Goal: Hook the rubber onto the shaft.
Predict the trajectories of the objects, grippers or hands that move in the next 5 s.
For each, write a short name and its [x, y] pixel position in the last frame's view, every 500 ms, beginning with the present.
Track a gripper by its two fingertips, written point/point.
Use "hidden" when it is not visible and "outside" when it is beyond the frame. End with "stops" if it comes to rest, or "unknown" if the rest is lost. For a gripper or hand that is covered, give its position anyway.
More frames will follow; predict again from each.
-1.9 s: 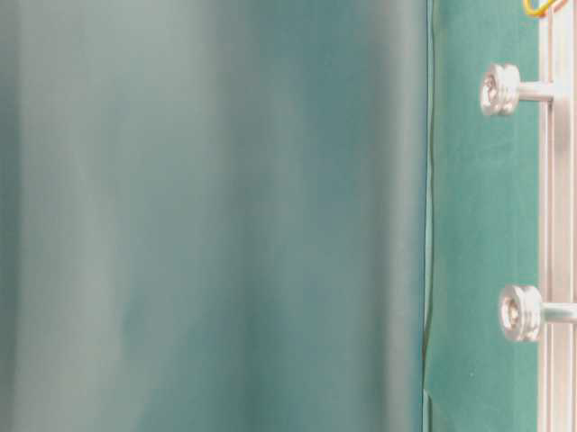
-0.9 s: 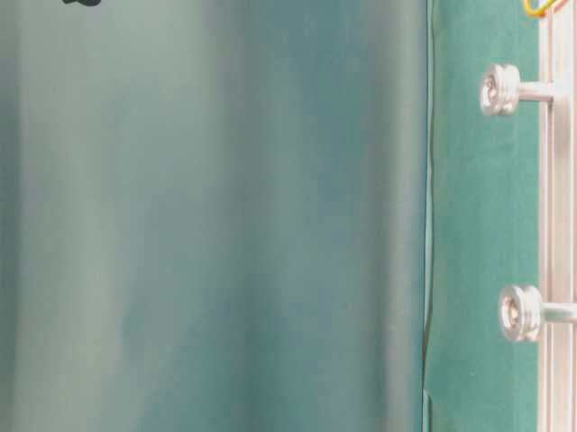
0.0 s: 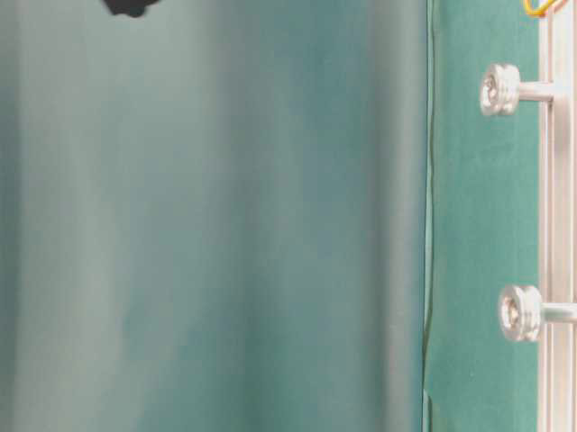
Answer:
orange rubber band: [539, 5] [539, 5] [539, 5] [539, 5] [540, 5] [541, 4] [540, 4] [531, 1] [467, 0] hidden [441, 2]

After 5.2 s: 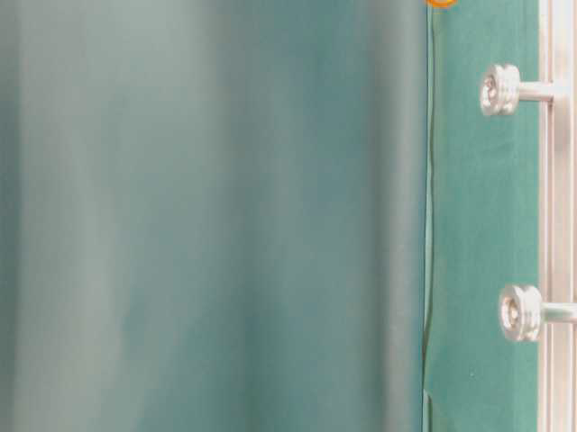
orange rubber band: [441, 2] [432, 19] [419, 56] [412, 83] [417, 85] [435, 85] [437, 87] [444, 85] [458, 80] [473, 66] [480, 59]
black robot gripper: outside outside outside [405, 34]/[402, 50] [409, 37]/[406, 53] [429, 38]/[426, 54] [431, 38]/[428, 55] [442, 32]/[438, 50] [460, 20]/[456, 38] [488, 9]/[483, 24] [503, 4]/[497, 18]

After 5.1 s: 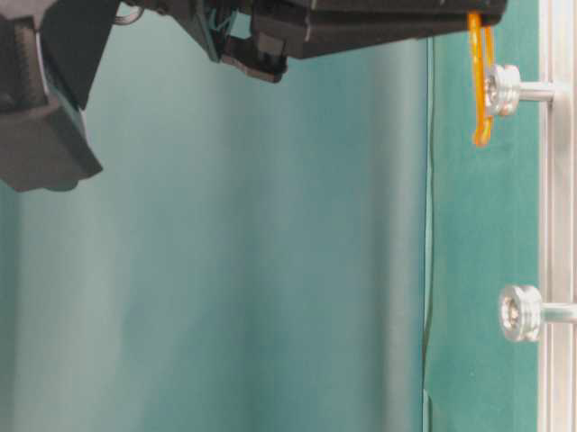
orange rubber band: [481, 58] [484, 64] [487, 68] [490, 74] [492, 110] [482, 146] [479, 167] [479, 188] [484, 198] [486, 207] [489, 216]
black robot gripper: [505, 4]/[499, 17] [520, 48]/[517, 52] [517, 87]/[521, 77] [516, 103]/[522, 89] [510, 178]/[514, 165] [483, 261]/[487, 249] [473, 296]/[478, 284] [476, 334]/[482, 321] [488, 346]/[492, 334] [492, 360]/[496, 347] [496, 373]/[501, 361]

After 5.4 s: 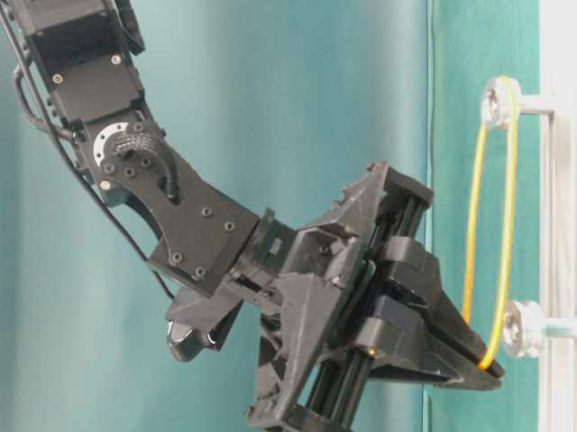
orange rubber band: [490, 224] [496, 226] [501, 228] [507, 232] [509, 233] [512, 235] [514, 236] [516, 235] [523, 233] [530, 231] [534, 228]
black robot gripper: [499, 384]/[504, 372] [511, 387]/[516, 375] [523, 391]/[528, 379] [535, 399]/[539, 386] [539, 400]/[544, 388] [547, 406]/[552, 392] [549, 406]/[553, 392] [553, 406]/[557, 393] [563, 389]/[565, 375] [573, 366]/[573, 353] [575, 336]/[575, 322]

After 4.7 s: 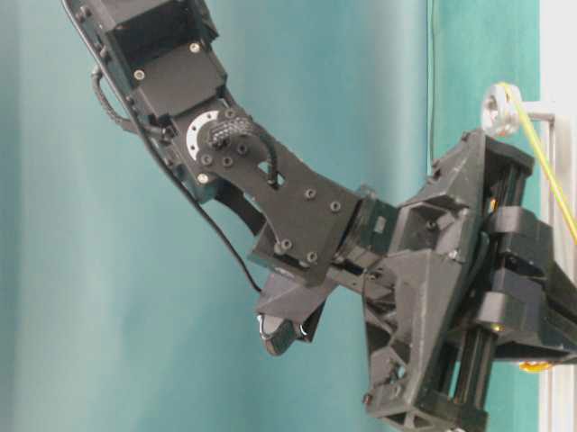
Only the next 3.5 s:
orange rubber band: [534, 229] [533, 226] [529, 224] [527, 224] [525, 223] [517, 224] stops
black robot gripper: [575, 356]/[575, 343] [575, 319]/[575, 306] [575, 295]/[575, 282] [575, 291]/[575, 268] [575, 297]/[575, 250] [539, 311]/[544, 228] [432, 297]/[448, 221] [344, 276]/[369, 206]

